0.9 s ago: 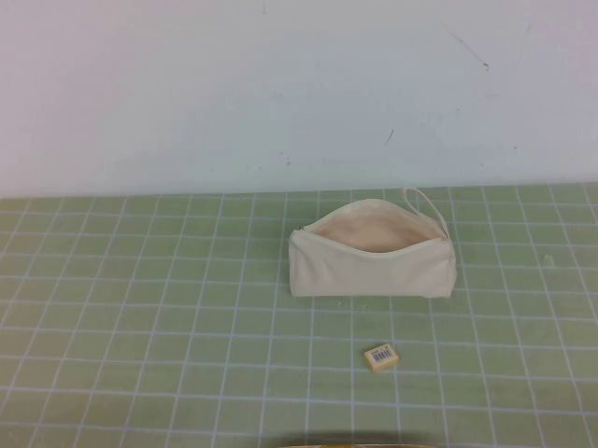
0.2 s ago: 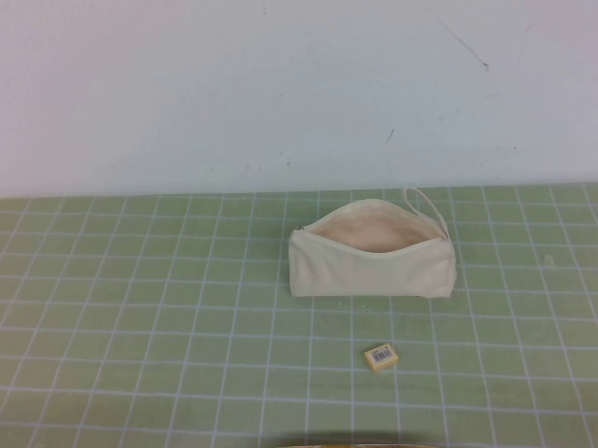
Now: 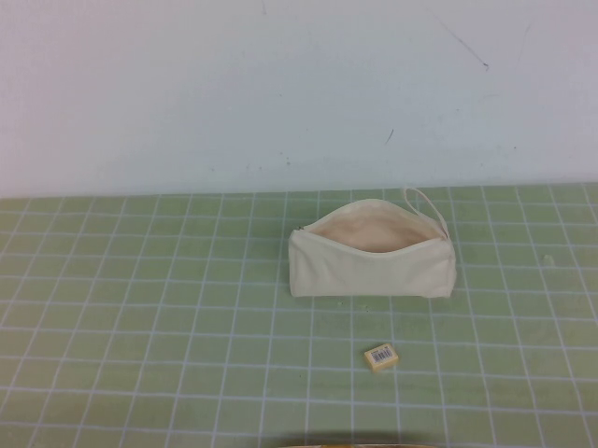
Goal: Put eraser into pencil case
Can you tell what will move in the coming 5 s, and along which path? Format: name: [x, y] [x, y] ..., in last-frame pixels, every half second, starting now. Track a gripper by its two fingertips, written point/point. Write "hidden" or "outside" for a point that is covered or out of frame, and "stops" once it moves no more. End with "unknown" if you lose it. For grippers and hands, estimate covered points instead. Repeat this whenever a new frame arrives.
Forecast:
robot's right gripper: outside outside outside outside [453, 307]/[453, 307] [363, 354]/[398, 326] [358, 365]/[389, 347] [364, 347]/[387, 334] [335, 198]/[358, 184] [361, 200]/[392, 190] [437, 141]/[438, 140]

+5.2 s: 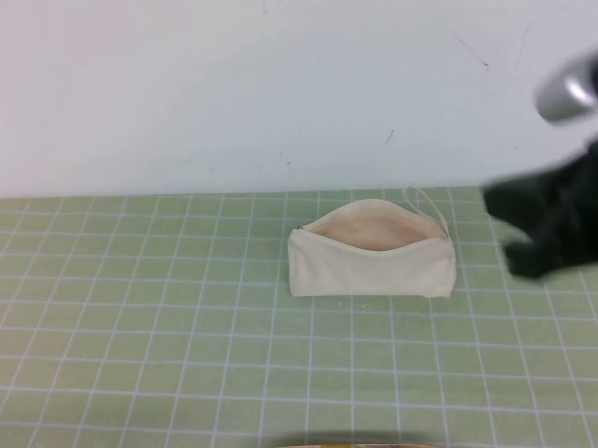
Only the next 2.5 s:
robot's right gripper: [488, 188]/[488, 188] [578, 332]/[578, 332] outside outside outside outside

